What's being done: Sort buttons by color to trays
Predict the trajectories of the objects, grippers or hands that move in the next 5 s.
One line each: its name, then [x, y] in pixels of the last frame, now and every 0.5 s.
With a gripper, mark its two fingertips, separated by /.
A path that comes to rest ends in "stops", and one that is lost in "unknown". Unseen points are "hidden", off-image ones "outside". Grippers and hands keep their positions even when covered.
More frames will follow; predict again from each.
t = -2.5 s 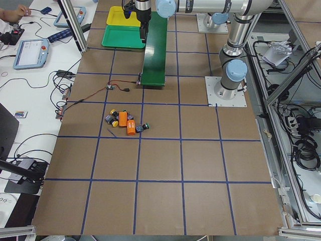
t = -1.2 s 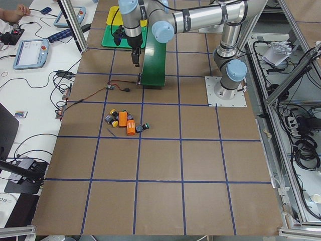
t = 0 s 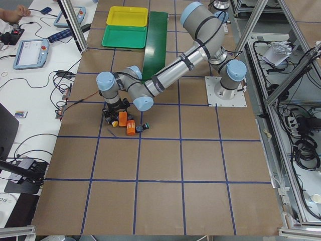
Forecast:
plain orange cylinder: [123, 119] [123, 119] [123, 119] [125, 115] [135, 90] [145, 66] [149, 67] [153, 69] [154, 67] [154, 65] [155, 63]
robot's left gripper: [113, 118]/[126, 111] [116, 121]/[129, 114] [118, 118]/[128, 112] [121, 113]/[128, 109] [126, 86]/[134, 81] [142, 64]/[149, 61] [148, 64]/[156, 62] [150, 68]/[157, 66] [148, 64]/[159, 60] [138, 77]/[149, 69] [131, 100]/[141, 90]

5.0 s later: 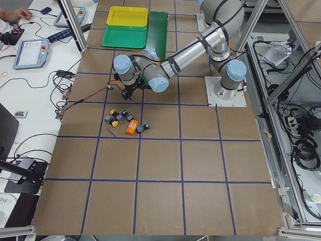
plain orange cylinder: [155, 63] [155, 62] [155, 60] [155, 58] [155, 56] [155, 55] [155, 53] [156, 51] [156, 49] [156, 48] [156, 46]
green push button: [127, 115] [127, 115] [127, 115] [127, 116] [128, 116] [128, 117] [131, 110] [138, 96] [150, 74] [152, 68] [150, 69]
robot's left gripper: [131, 98]/[141, 89] [129, 110]/[138, 100] [129, 119]/[137, 108] [126, 121]/[135, 111] [123, 122]/[131, 112] [124, 122]/[133, 113] [133, 115]/[136, 111] [141, 99]/[143, 94] [154, 74]/[154, 69] [155, 70]/[155, 66] [150, 72]/[151, 65]

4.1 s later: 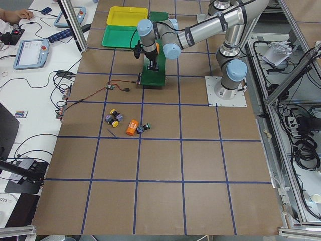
plain orange cylinder: [156, 49] [156, 47] [156, 46] [156, 44] [156, 42] [157, 41] [157, 39] [157, 38] [157, 36] [157, 35] hidden
green push button: [153, 68] [151, 69] [149, 69] [149, 67] [149, 66] [150, 64] [150, 62] [150, 60] [150, 58] [150, 56] hidden
yellow push button: [111, 120] [111, 120] [111, 120] [111, 120] [111, 120] [111, 120] [111, 120] [111, 120] [113, 116] [115, 110] [130, 92]
robot's left gripper: [155, 71]/[156, 66] [153, 71]/[153, 66] [150, 72]/[150, 64] [134, 83]/[136, 72] [111, 109]/[118, 98] [103, 121]/[111, 110] [104, 125]/[112, 114] [106, 129]/[114, 118] [111, 125]/[114, 120] [116, 114]/[119, 110] [137, 84]/[138, 79]

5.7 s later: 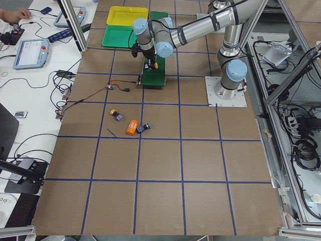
plain orange cylinder: hidden hidden [157, 28] [158, 27] [158, 26] [158, 25] [158, 23] [158, 22] [159, 21] [159, 19] [159, 18]
yellow push button: [116, 115] [116, 115] [116, 115] [116, 115] [116, 115] [116, 115] [120, 104] [123, 94] [130, 84] [142, 73] [149, 66]
robot's left gripper: [154, 69]/[154, 65] [153, 69]/[153, 64] [139, 75]/[142, 64] [114, 95]/[122, 84] [108, 112]/[117, 102] [112, 120]/[120, 109] [117, 121]/[124, 111] [122, 109]/[125, 104] [137, 77]/[139, 72] [151, 69]/[151, 65] [151, 69]/[152, 63]
robot's right gripper: outside [154, 5]/outside [158, 10]/[156, 4] [161, 15]/[158, 9] [161, 16]/[159, 10] stops

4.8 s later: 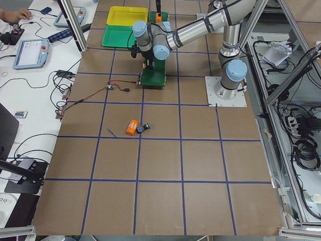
plain orange cylinder: [159, 19] [159, 17] [159, 16] [159, 15] [159, 14] [159, 13] [159, 11] [159, 10] [158, 10] [156, 10] [154, 11]
green push button: hidden hidden [153, 34] [153, 33] [153, 31] [154, 30] [154, 28] [154, 27] hidden hidden hidden
yellow push button: hidden hidden [153, 48] [154, 47] [154, 46] [154, 44] [154, 43] [154, 41] hidden hidden hidden
yellow push button: [149, 66] hidden hidden hidden hidden [151, 58] [151, 56] [151, 54] hidden hidden hidden
green push button: [143, 128] [143, 128] [143, 128] [143, 128] [143, 128] [143, 128] [143, 126] [143, 125] [144, 110] [145, 86] [147, 63]
robot's left gripper: [152, 69]/[152, 65] [145, 72]/[148, 62] [141, 100]/[146, 88] [138, 122]/[146, 110] [140, 130]/[149, 119] [146, 134]/[148, 121] [145, 133]/[144, 120] [144, 130]/[144, 123] [145, 121]/[145, 115] [143, 91]/[142, 85] [148, 67]/[149, 63]
robot's right gripper: [160, 17]/[160, 11] [160, 17]/[160, 11] [160, 17]/[160, 11] [159, 18]/[159, 12] [160, 21]/[160, 15] [160, 21]/[160, 15] [160, 21]/[160, 15] [159, 21]/[159, 15] [158, 22]/[158, 15] [158, 23]/[158, 17] [159, 26]/[159, 21]

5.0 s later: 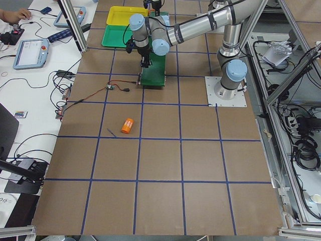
yellow push button: hidden hidden hidden hidden [155, 31] [155, 29] [155, 28] [155, 27] [153, 25] [144, 20] [137, 15]
yellow push button: hidden hidden hidden hidden [152, 43] [152, 41] [153, 40] [153, 39] [153, 37] [153, 36] [153, 35]
green push button: [146, 63] [149, 64] [151, 64] [152, 62] [152, 60] [152, 58] [153, 57] [153, 55] [153, 53] [153, 52] [153, 51]
robot's left gripper: [147, 68]/[148, 63] [151, 67]/[153, 62] [146, 67]/[149, 58] [134, 89]/[139, 77] [123, 110]/[131, 99] [124, 120]/[128, 108] [125, 125]/[127, 112] [122, 130]/[120, 117] [129, 130]/[123, 119] [131, 130]/[126, 122] [129, 127]/[126, 121]
robot's right gripper: [159, 26]/[159, 20] [158, 25]/[158, 22] [144, 22]/[144, 19] [135, 27]/[135, 24] [135, 29]/[135, 23] [143, 25]/[143, 19] [151, 25]/[152, 19] [155, 29]/[156, 24] [154, 28]/[154, 25] [141, 20]/[141, 17] [137, 17]/[137, 14]

